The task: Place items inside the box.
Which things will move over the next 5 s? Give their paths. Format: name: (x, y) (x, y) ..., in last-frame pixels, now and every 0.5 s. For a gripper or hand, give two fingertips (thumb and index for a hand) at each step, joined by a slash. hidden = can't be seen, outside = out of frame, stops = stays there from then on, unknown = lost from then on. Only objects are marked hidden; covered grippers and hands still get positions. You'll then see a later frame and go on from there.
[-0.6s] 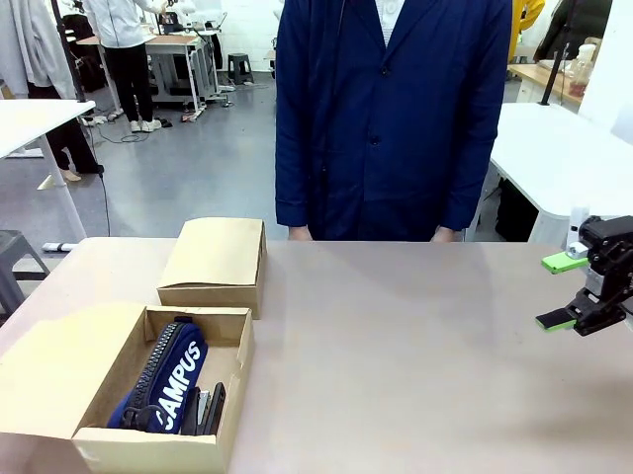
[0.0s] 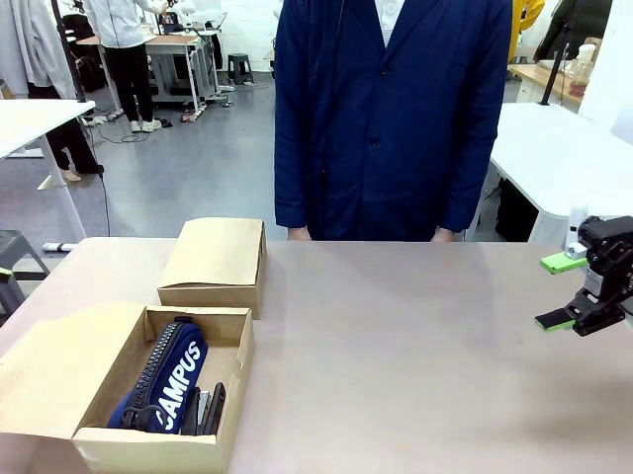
cardboard box with hinged lid: (127, 387) (127, 387) (127, 387) (127, 387) (127, 387) (126, 386) (124, 384) (121, 373) (127, 363) (138, 365) (153, 378)
hand on the right: (427, 259)/(435, 274) (428, 259)/(436, 274) (428, 259)/(436, 274) (428, 259)/(436, 274) (426, 259)/(434, 274) (427, 258)/(435, 273) (428, 258)/(436, 273) (431, 259)/(439, 274) (434, 261)/(442, 276) (438, 262)/(445, 277) (441, 263)/(449, 278)
robot's left gripper: outside/(5, 278) outside outside/(12, 349) outside/(8, 353) outside outside/(12, 355) (20, 375)/(38, 337) (16, 331)/(32, 293) (38, 280)/(55, 241) (106, 259)/(125, 219) (176, 315)/(201, 275)

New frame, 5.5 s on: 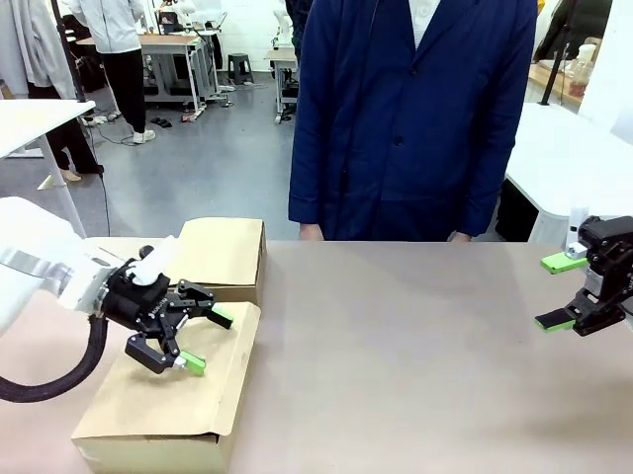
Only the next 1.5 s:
hand on the left: (324, 256)/(315, 271) (310, 259)/(301, 274) (301, 263)/(292, 278) (300, 264)/(291, 278)
hand on the right: (444, 264)/(452, 278) (428, 264)/(436, 278) (421, 265)/(429, 279) (420, 265)/(428, 279)
robot's left gripper: (205, 364)/(231, 321) (210, 376)/(235, 333) (120, 295)/(156, 266) outside/(43, 291)

